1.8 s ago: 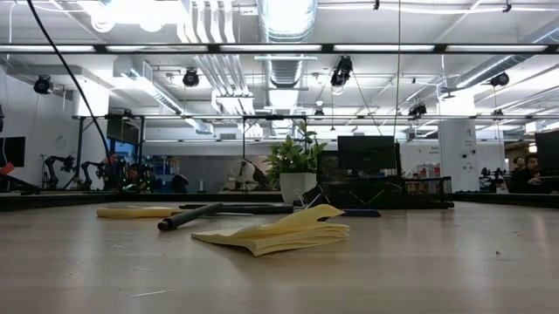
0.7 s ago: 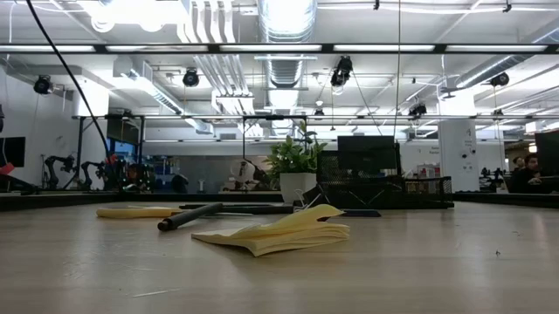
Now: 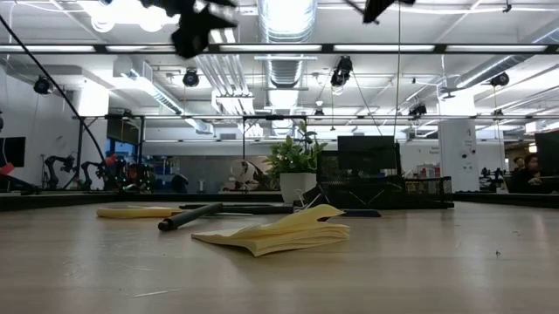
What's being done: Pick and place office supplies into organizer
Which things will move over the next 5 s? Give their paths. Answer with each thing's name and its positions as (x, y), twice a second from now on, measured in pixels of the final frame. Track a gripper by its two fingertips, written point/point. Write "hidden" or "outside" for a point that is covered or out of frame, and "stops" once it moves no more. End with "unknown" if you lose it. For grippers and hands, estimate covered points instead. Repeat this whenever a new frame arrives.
orange pencil: (353, 3) (334, 87) (360, 119) (373, 141) (362, 160) (362, 160) (362, 160) hidden hidden (362, 160) hidden
robot's left gripper: (236, 25)/(235, 10) (181, 98)/(184, 84) (173, 101)/(174, 88) (175, 101)/(176, 88) (175, 101)/(177, 87) (174, 103)/(175, 89) (168, 109)/(168, 96) (167, 109)/(167, 96) stops
robot's right gripper: (365, 23)/(365, 23) (370, 72)/(368, 70) (386, 92)/(385, 91) (402, 106)/(400, 105) (399, 102)/(395, 100) (392, 76)/(387, 82) (367, 176)/(358, 174) (363, 211)/(358, 211) (364, 228)/(362, 225) (355, 193)/(354, 192) (367, 224)/(361, 219)

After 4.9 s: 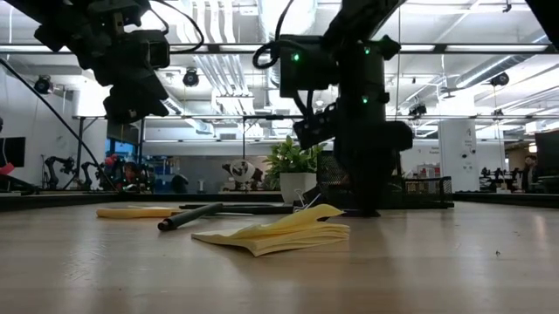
black binder clip: (313, 210) (313, 210) (313, 210) (313, 210) (313, 210) (313, 210) (313, 210) (311, 201) (286, 128) (282, 54) (284, 42)
robot's left gripper: (166, 111)/(165, 99) (166, 112)/(165, 100) (166, 112)/(165, 100) (167, 110)/(167, 98) (167, 111)/(166, 98) (167, 111)/(166, 98) (167, 111)/(166, 99) (167, 111)/(166, 99) (168, 110)/(167, 97) (223, 42)/(220, 27) (266, 42)/(263, 27)
robot's right gripper: (367, 220)/(361, 216) (363, 226)/(360, 223) (365, 200)/(365, 199) (356, 149)/(356, 148) (357, 176)/(355, 173) (350, 137)/(336, 141) (325, 201)/(321, 202) (326, 211)/(325, 211) (292, 150)/(292, 150) (280, 50)/(280, 50) (286, 48)/(286, 48)

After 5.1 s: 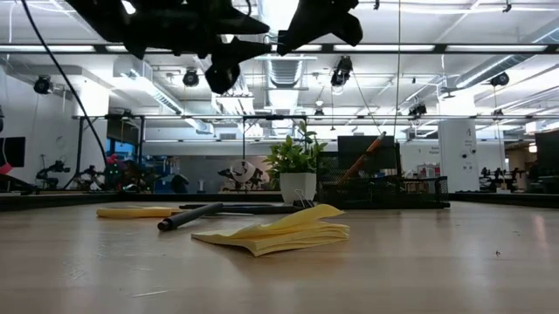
black binder clip: (284, 42) (284, 43) (337, 83) (354, 202) (347, 203) (347, 203) (347, 203) (348, 204) (336, 179) (329, 170) (330, 183)
robot's left gripper: (271, 46)/(269, 31) (278, 54)/(277, 46) (282, 39)/(282, 39) (288, 69)/(288, 69) (262, 129)/(262, 129) (212, 143)/(212, 143) (208, 126)/(208, 126) stops
robot's right gripper: (286, 48)/(286, 48) (286, 48)/(286, 48) (343, 82)/(343, 82) (350, 77)/(350, 77) (375, 134)/(373, 134) (371, 174)/(355, 169) (364, 185)/(347, 184) (363, 210)/(350, 208) (354, 199)/(354, 199) (354, 155)/(354, 155) (354, 164)/(357, 165)

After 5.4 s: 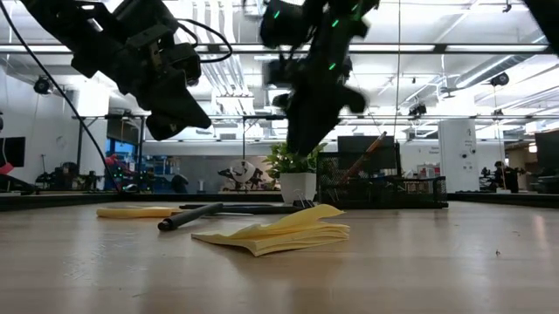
black binder clip: (303, 202) (304, 203) (304, 203) (301, 203) (300, 203) (300, 203) (299, 203) (299, 203) (299, 203) (297, 202) (311, 148)
robot's left gripper: (209, 124)/(209, 124) (205, 129)/(205, 129) (202, 130)/(202, 130) (202, 129)/(202, 129) (202, 129)/(202, 129) (199, 133)/(199, 133) (194, 139)/(194, 139) (194, 140)/(194, 140) (187, 147)/(187, 147) stops
robot's right gripper: (299, 158)/(290, 156) (289, 188)/(283, 188) (310, 203)/(305, 203) (318, 147)/(318, 147) (285, 161)/(285, 160) (298, 191)/(294, 189) (298, 200)/(297, 200) (279, 181)/(277, 179) (300, 200)/(296, 199) (298, 199)/(298, 199) (304, 135)/(304, 135)

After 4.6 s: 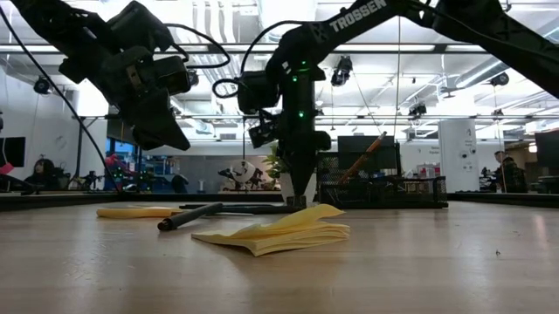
black binder clip: (296, 201) (315, 135) hidden hidden hidden hidden hidden hidden hidden hidden hidden
black pen: (259, 209) (259, 209) (259, 209) (259, 209) (259, 209) (259, 209) (251, 203) (242, 197) (240, 130) (285, 84) (301, 90)
robot's left gripper: (187, 147)/(187, 147) (189, 144)/(189, 144) (187, 146)/(187, 146) (187, 146)/(187, 146) (187, 146)/(187, 146) (179, 151)/(179, 151) (179, 151)/(179, 151) (183, 140)/(183, 140) (190, 100)/(190, 100) (219, 65)/(219, 65) (245, 67)/(245, 67)
robot's right gripper: (298, 198)/(298, 198) (313, 133)/(313, 133) (358, 172)/(358, 172) (338, 161)/(338, 161) (295, 158)/(293, 158) (283, 201)/(278, 200) (287, 218)/(286, 218) (266, 205)/(266, 204) (266, 142)/(266, 142) (305, 96)/(305, 96) (343, 96)/(344, 96)

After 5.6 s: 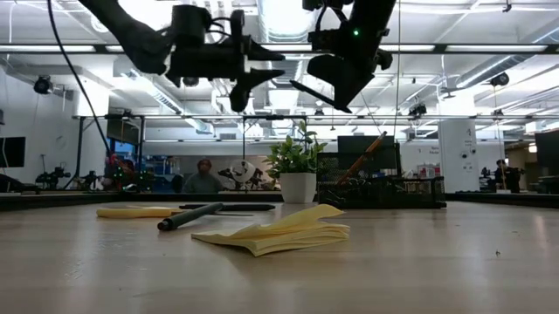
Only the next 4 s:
black pen: (321, 97) (318, 93) (318, 93) (318, 93) (319, 96) (322, 103) (325, 119) (327, 156) (330, 166)
robot's left gripper: (284, 71)/(284, 60) (299, 82)/(300, 66) (306, 87)/(306, 74) (305, 84)/(305, 80) (305, 82)/(305, 81) (306, 84)/(306, 83) (320, 110)/(321, 109) (317, 131)/(322, 127) (250, 127)/(251, 121)
robot's right gripper: (338, 110)/(338, 109) (335, 107)/(335, 107) (334, 107)/(334, 107) (333, 107)/(333, 107) (338, 111)/(341, 109) (398, 111)/(402, 106) (409, 102)/(415, 98) (407, 101)/(413, 97) (335, 119)/(337, 120)

